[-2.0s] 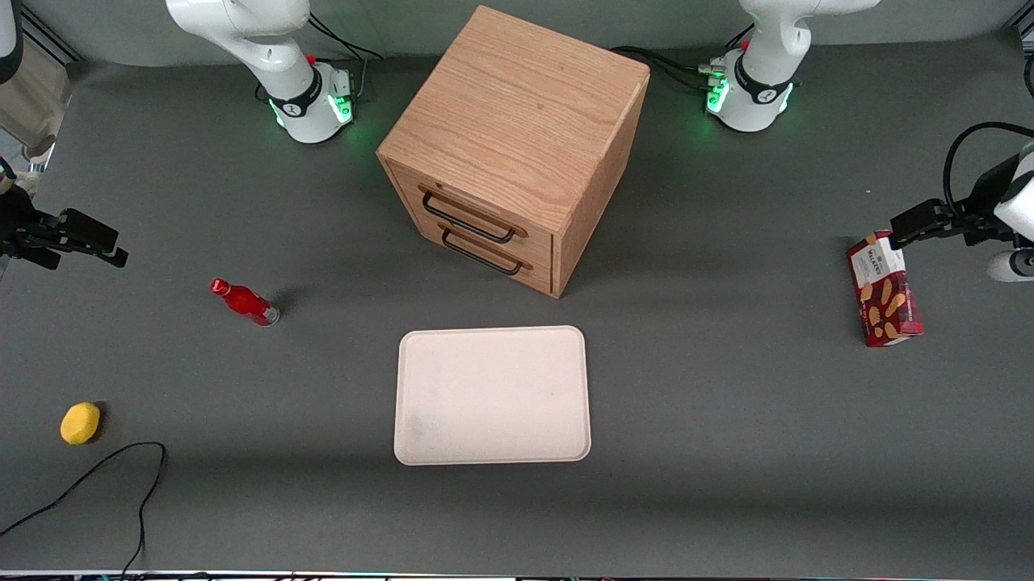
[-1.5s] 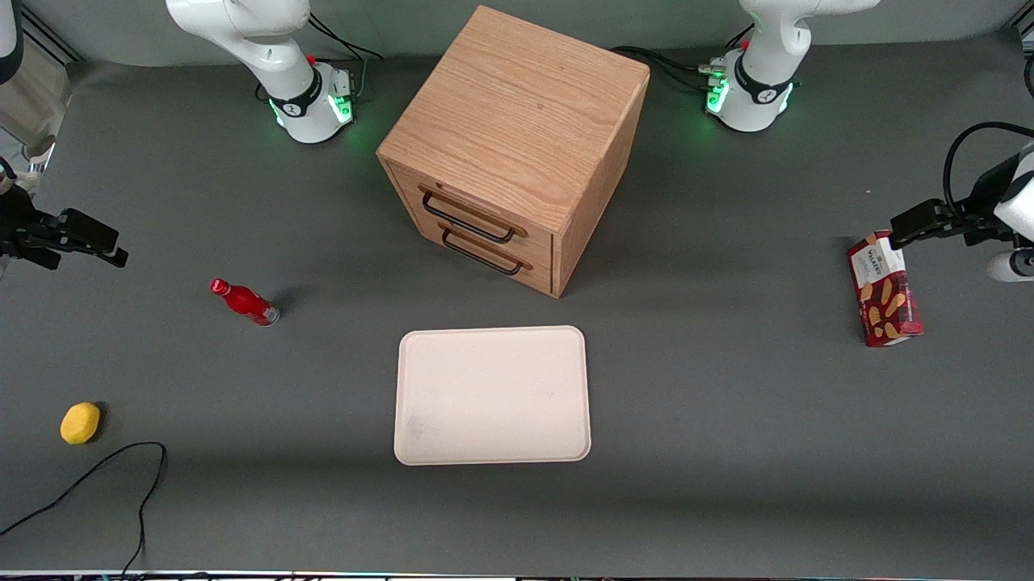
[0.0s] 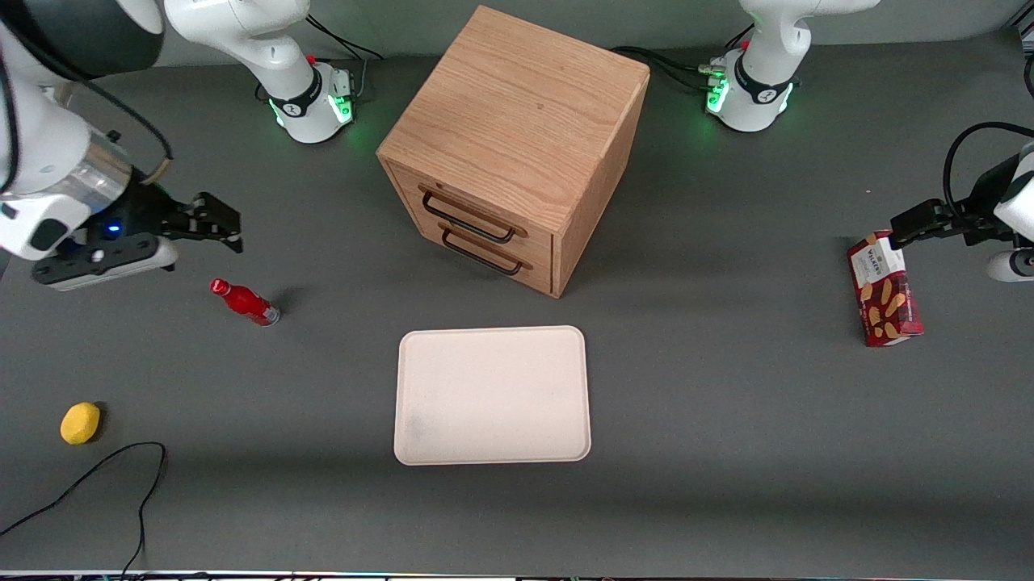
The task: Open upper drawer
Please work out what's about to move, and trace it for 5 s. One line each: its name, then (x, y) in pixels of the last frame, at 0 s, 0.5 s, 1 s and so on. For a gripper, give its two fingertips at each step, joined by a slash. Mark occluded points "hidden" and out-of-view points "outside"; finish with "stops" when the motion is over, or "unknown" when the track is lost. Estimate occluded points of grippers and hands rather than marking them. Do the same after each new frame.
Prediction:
gripper: (176, 265)/(239, 248) (258, 246)/(319, 219) (332, 225)/(387, 192) (378, 213)/(428, 177) (387, 211)/(432, 170) (395, 214)/(437, 170) (407, 214)/(446, 167) (407, 220)/(442, 171) (415, 220)/(447, 171) (423, 237)/(454, 190) (429, 246)/(459, 202)

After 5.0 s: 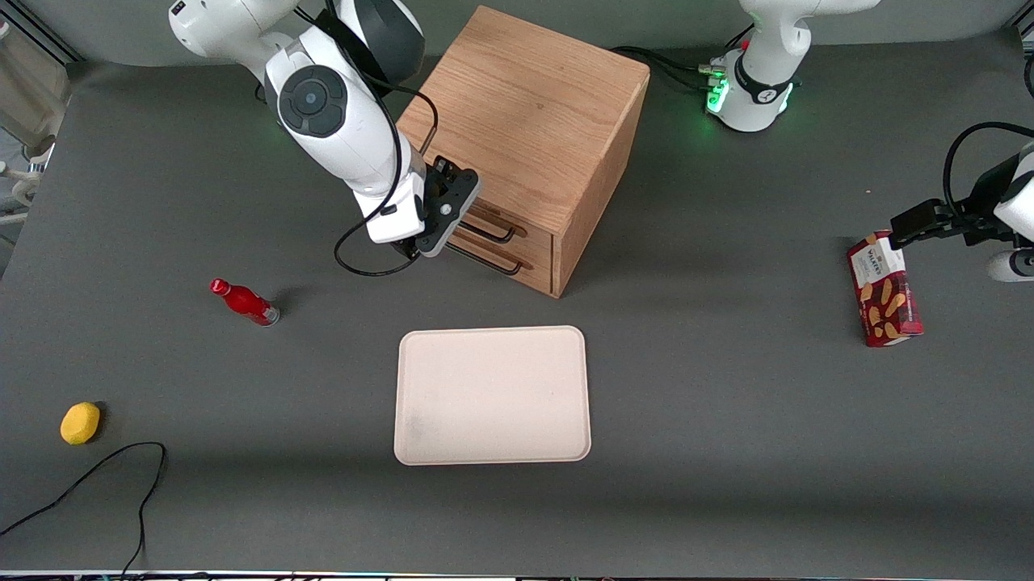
wooden upper drawer with black handle: (502, 155) (502, 155) (502, 155) (502, 155) (502, 155) (502, 155) (501, 159) (497, 164) (494, 169) (489, 177) (487, 181)
gripper: (429, 246)/(459, 202) (434, 253)/(464, 209) (436, 260)/(465, 216) (436, 264)/(464, 220) (436, 268)/(463, 225) (441, 275)/(468, 233) (441, 278)/(467, 235) (438, 284)/(463, 241) (433, 291)/(458, 248) (416, 293)/(440, 249) (417, 298)/(442, 253)

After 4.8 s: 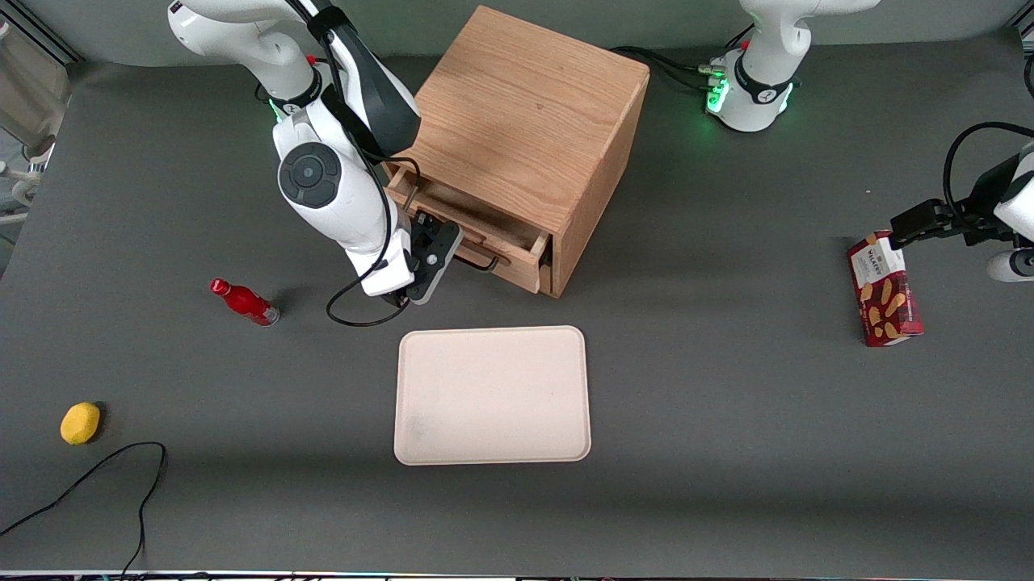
wooden upper drawer with black handle: (488, 179) (486, 184) (481, 193) (475, 202) (473, 207) (470, 212) (467, 216) (463, 224) (459, 230) (455, 238) (450, 246)
gripper: (414, 295)/(439, 250) (423, 304)/(447, 260) (414, 316)/(439, 272) (396, 325)/(423, 280) (398, 330)/(424, 285) (394, 338)/(419, 293) (391, 341)/(419, 296) (383, 346)/(412, 303) (380, 353)/(408, 308) (372, 365)/(400, 319) (365, 373)/(394, 327)

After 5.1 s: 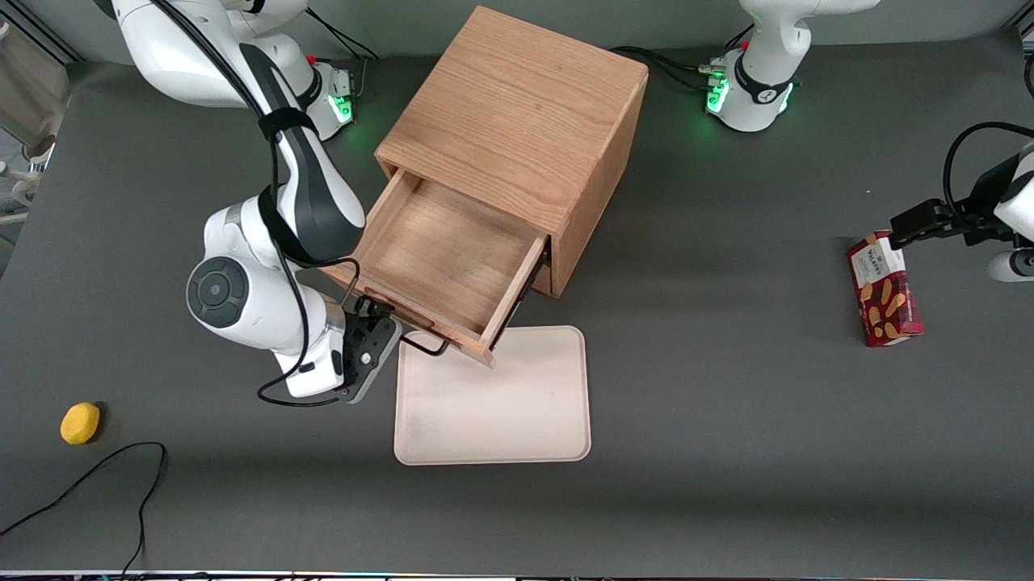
wooden upper drawer with black handle: (449, 249) (446, 253) (441, 261) (441, 263) (438, 269) stops
gripper: (362, 376)/(391, 330) (357, 380)/(386, 334) (348, 388)/(377, 342) (348, 390)/(376, 343) (345, 392)/(374, 346) (337, 397)/(365, 350) (336, 389)/(364, 341) (322, 377)/(350, 326) (283, 347)/(325, 299) (240, 296)/(297, 263) (187, 244)/(249, 232)

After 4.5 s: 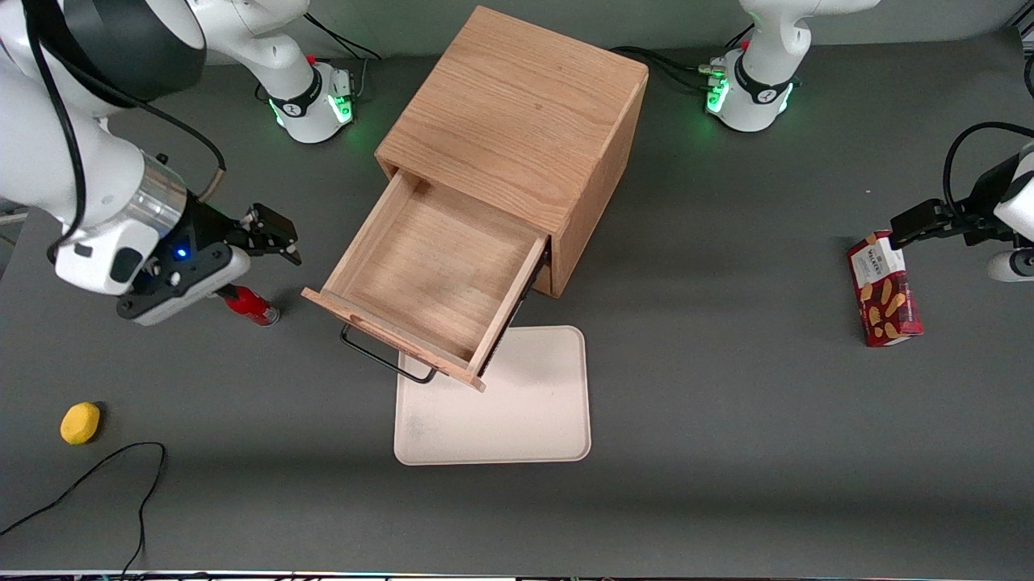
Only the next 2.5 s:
gripper: (240, 295)/(297, 262) (186, 244)/(247, 232) (103, 244)/(163, 244) (77, 244)/(136, 248) (66, 248)/(123, 254) (62, 251)/(119, 256)

